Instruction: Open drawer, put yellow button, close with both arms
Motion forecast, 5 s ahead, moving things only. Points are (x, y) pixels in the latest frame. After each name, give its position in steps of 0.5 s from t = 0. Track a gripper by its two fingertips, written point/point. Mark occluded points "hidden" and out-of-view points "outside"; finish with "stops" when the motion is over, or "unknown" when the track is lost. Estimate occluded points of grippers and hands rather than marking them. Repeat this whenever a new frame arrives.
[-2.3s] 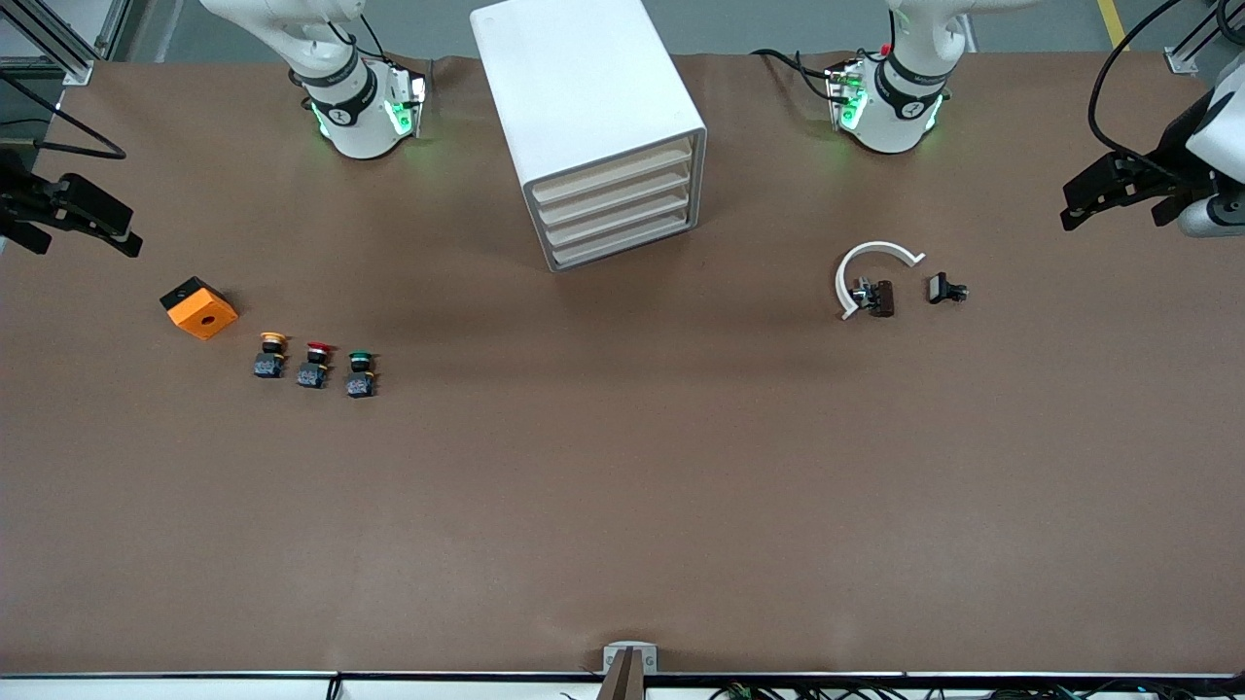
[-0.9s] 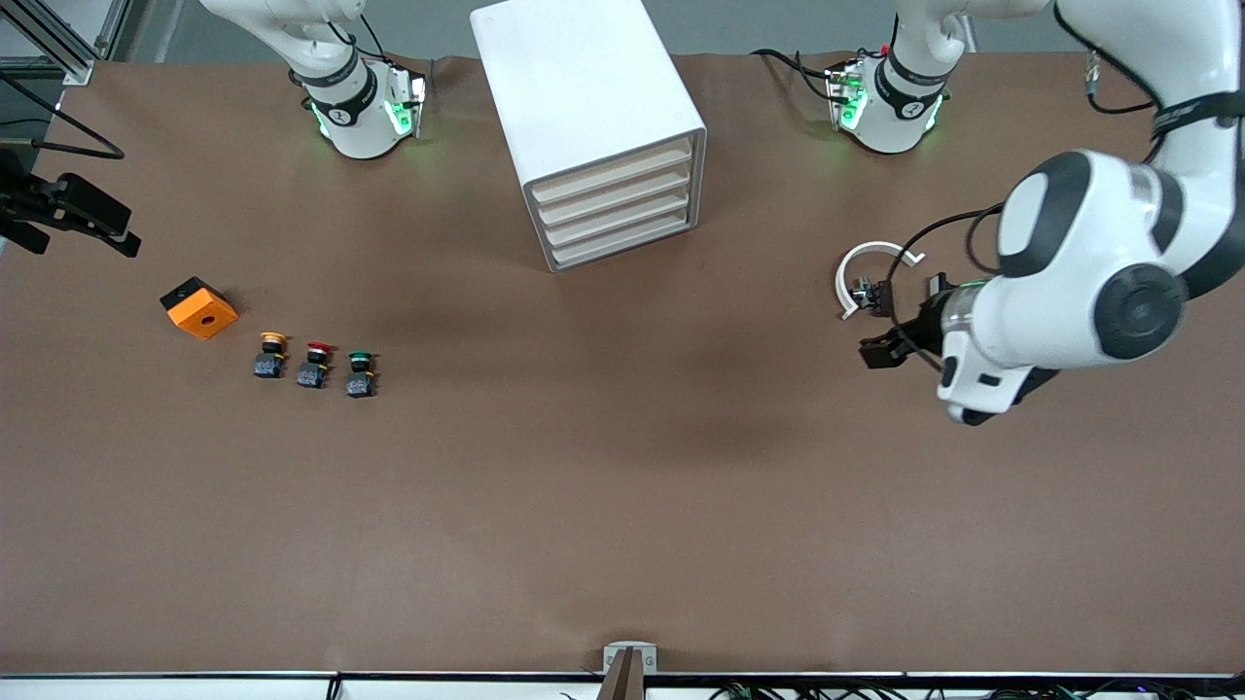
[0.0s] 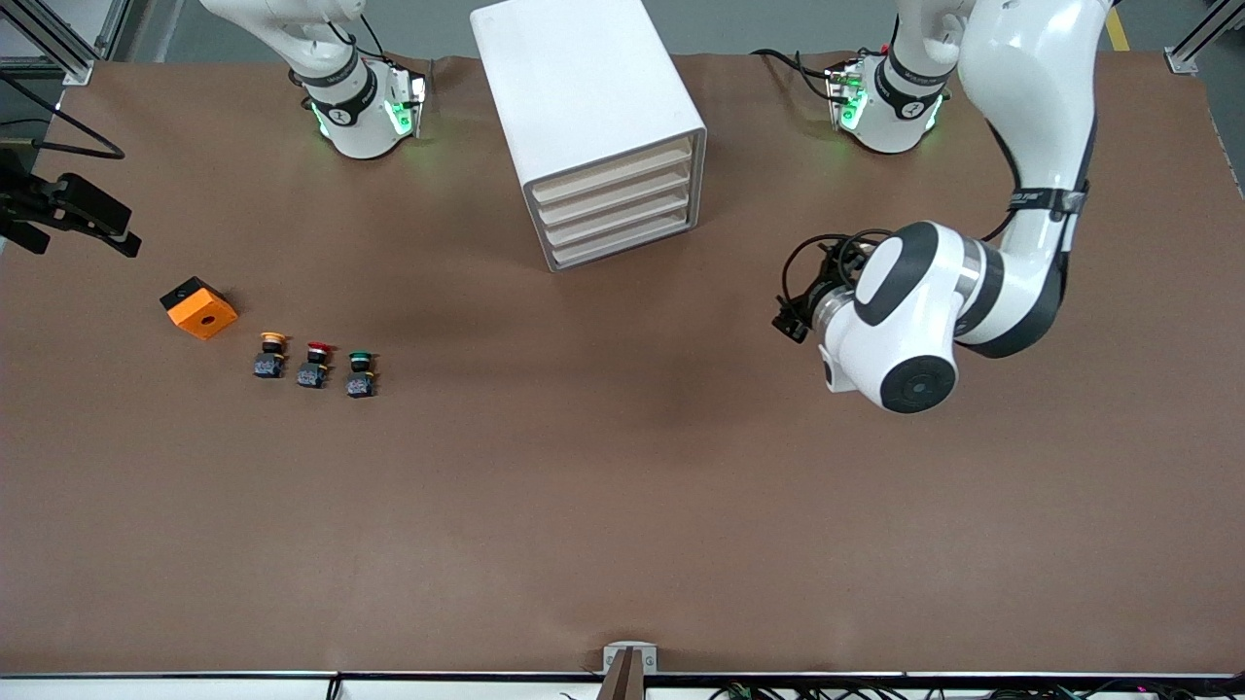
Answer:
white cabinet drawer: (593, 111) (593, 111) (593, 111) (593, 111) (593, 111) (593, 111) (593, 111) (600, 128) (614, 164) (626, 198) (626, 198)
robot's left gripper: (785, 297)/(823, 249) (761, 301)/(793, 251) (687, 266)/(701, 216) (645, 241)/(649, 193) (624, 219)/(622, 174) (617, 208)/(612, 172) (611, 193)/(606, 166) (608, 178)/(607, 171) (634, 226)/(632, 220) (653, 267)/(649, 253) (685, 321)/(678, 273)
robot's right gripper: (49, 246)/(133, 249) (49, 246)/(134, 249) (49, 246)/(134, 249) (50, 246)/(134, 249) (40, 253)/(126, 257) (18, 326)/(98, 327) (110, 373)/(177, 371) (176, 376)/(234, 372) (214, 388)/(266, 384) (226, 379)/(276, 374) (233, 365)/(280, 361)

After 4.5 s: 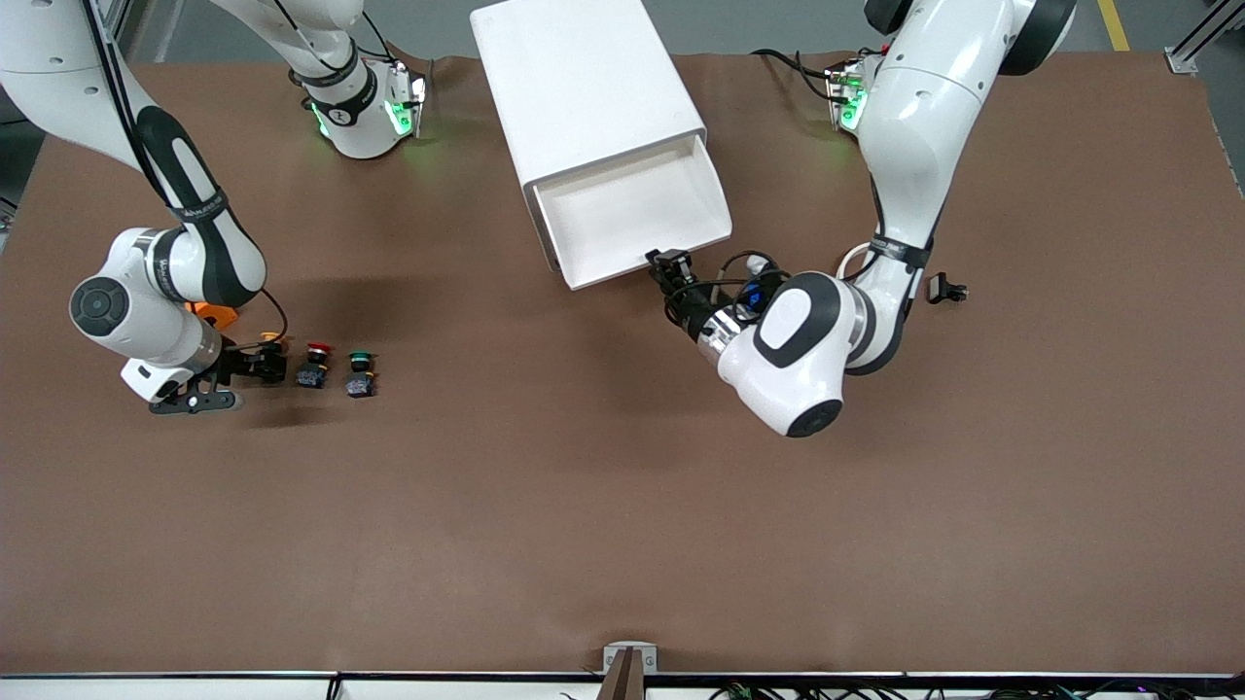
yellow push button: (270, 356) (270, 357) (269, 358) (248, 378) (247, 352) (399, 275) (566, 209) (633, 206) (635, 231) stops
robot's left gripper: (651, 264)/(648, 252) (680, 315)/(673, 269) (795, 386)/(791, 327) (876, 386)/(898, 324) (943, 373)/(993, 326) (1008, 353)/(1072, 321) (1016, 355)/(1083, 329) (1015, 349)/(1081, 324) (1011, 348)/(1077, 324) (1006, 348)/(1072, 324) (997, 346)/(1063, 324)
robot's right gripper: (225, 379)/(276, 375) (231, 366)/(279, 362) (247, 360)/(280, 357) (239, 387)/(264, 384) (219, 363)/(251, 360) (376, 268)/(408, 273) (564, 187)/(592, 201) (604, 205)/(627, 223) (613, 226)/(630, 248) (610, 225)/(626, 247) (620, 220)/(639, 243)

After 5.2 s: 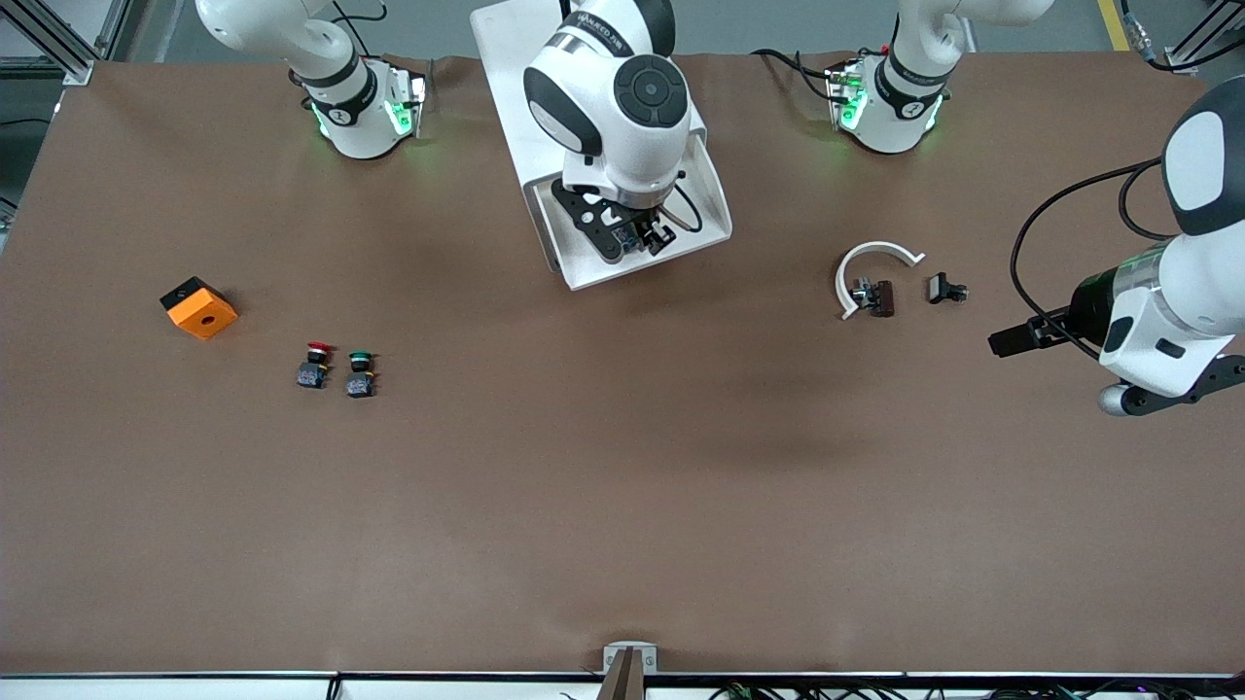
white cabinet drawer: (626, 198) (626, 198) (626, 198) (626, 198) (626, 198) (624, 192) (611, 158) (598, 124) (593, 111) stops
robot's left gripper: (995, 346)/(1061, 324) (985, 345)/(1052, 323) (916, 353)/(981, 336) (790, 340)/(851, 335) (684, 318)/(739, 308) (627, 277)/(679, 262) (590, 235)/(642, 221) (576, 205)/(626, 190) (582, 222)/(632, 205) (696, 357)/(743, 324) (836, 391)/(893, 364)
robot's right gripper: (617, 215)/(643, 246) (611, 202)/(649, 248) (475, 163)/(530, 206) (268, 185)/(338, 201) (121, 237)/(195, 240) (96, 240)/(174, 244) stops

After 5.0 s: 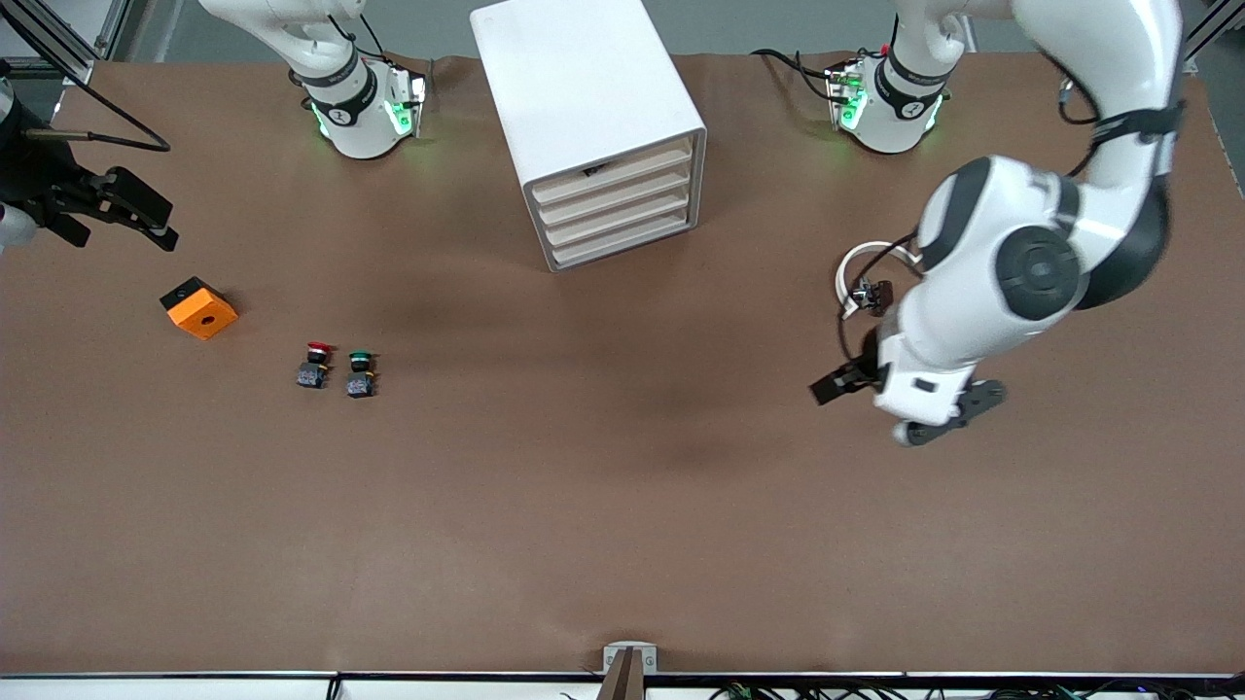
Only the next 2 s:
robot's left gripper: (824, 393)/(880, 365) (930, 342)/(998, 324) (1040, 279)/(1124, 267) (1077, 249)/(1161, 238) (1079, 231)/(1161, 221)

